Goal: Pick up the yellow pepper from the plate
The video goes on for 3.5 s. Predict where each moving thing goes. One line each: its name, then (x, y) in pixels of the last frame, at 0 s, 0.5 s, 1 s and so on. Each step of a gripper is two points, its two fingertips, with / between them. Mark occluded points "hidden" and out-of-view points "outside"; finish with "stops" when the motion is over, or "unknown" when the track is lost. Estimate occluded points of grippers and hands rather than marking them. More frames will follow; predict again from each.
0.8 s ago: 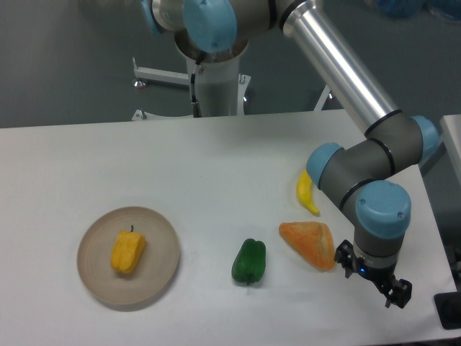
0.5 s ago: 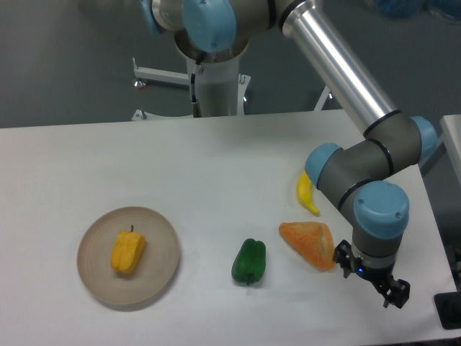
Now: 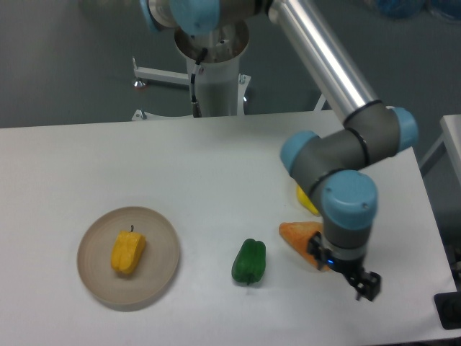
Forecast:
gripper: (362, 298)/(326, 270) (293, 270)/(258, 246) (213, 244)/(176, 227) (161, 242)/(120, 233) (147, 247)/(108, 236) (142, 251)/(104, 240) (131, 250)/(118, 246) (142, 250)/(129, 245)

